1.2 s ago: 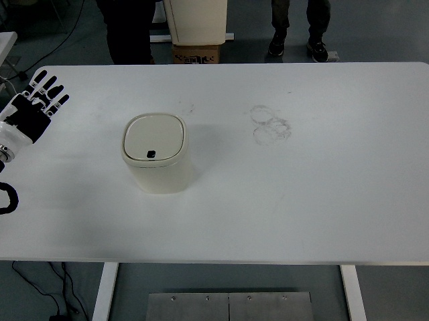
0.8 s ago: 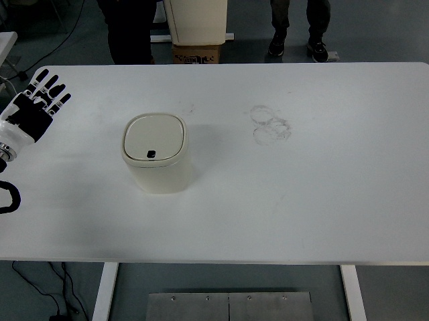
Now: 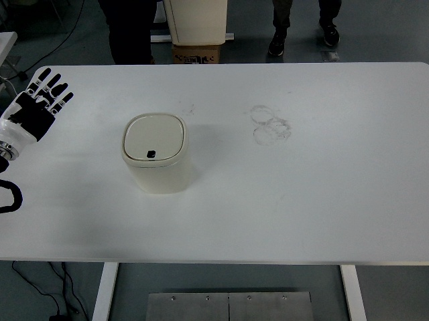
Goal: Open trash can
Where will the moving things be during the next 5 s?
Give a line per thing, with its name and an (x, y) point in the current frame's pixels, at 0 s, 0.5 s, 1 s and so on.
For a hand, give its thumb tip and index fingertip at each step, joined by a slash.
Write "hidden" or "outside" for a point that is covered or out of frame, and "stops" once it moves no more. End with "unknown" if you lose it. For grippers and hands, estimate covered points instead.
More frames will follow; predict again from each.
black and white robot hand: (67, 84)/(50, 69) (64, 82)/(47, 66) (62, 79)/(45, 63) (57, 73)/(40, 56) (69, 75)/(58, 53) (107, 92)/(110, 55) (129, 113)/(146, 67) (128, 141)/(155, 95) (127, 169)/(164, 122) (132, 170)/(171, 124) (136, 180)/(177, 135)

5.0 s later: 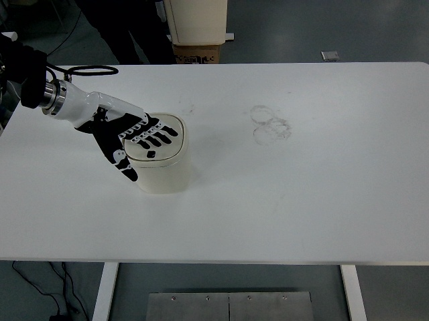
cream trash can lid: (154, 137) (154, 137) (152, 122) (150, 100) stops
black and white robot hand: (136, 180)/(177, 135) (136, 179)/(176, 135) (135, 150)/(167, 104) (113, 88)/(127, 43) (68, 48)/(72, 8) outside outside outside (31, 59)/(20, 52) (44, 80)/(33, 73) (44, 88)/(33, 82)

